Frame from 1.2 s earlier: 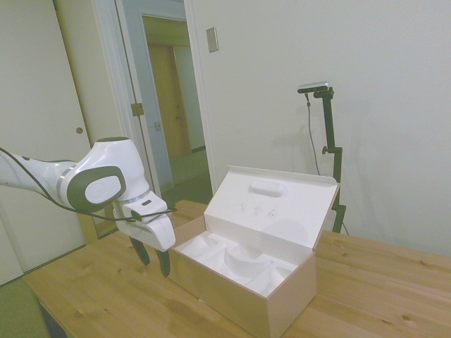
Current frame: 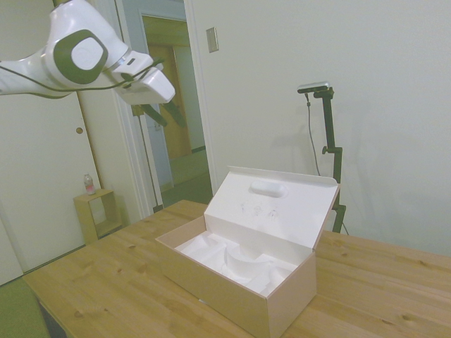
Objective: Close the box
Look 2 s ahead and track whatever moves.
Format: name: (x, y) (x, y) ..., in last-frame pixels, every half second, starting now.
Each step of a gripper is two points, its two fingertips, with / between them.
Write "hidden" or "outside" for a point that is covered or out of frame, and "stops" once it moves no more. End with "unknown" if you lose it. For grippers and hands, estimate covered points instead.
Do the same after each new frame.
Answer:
gripper: (183, 126)/(166, 126) (232, 125)/(215, 122) (271, 132)/(252, 128) (294, 154)/(274, 150) (304, 180)/(284, 177)

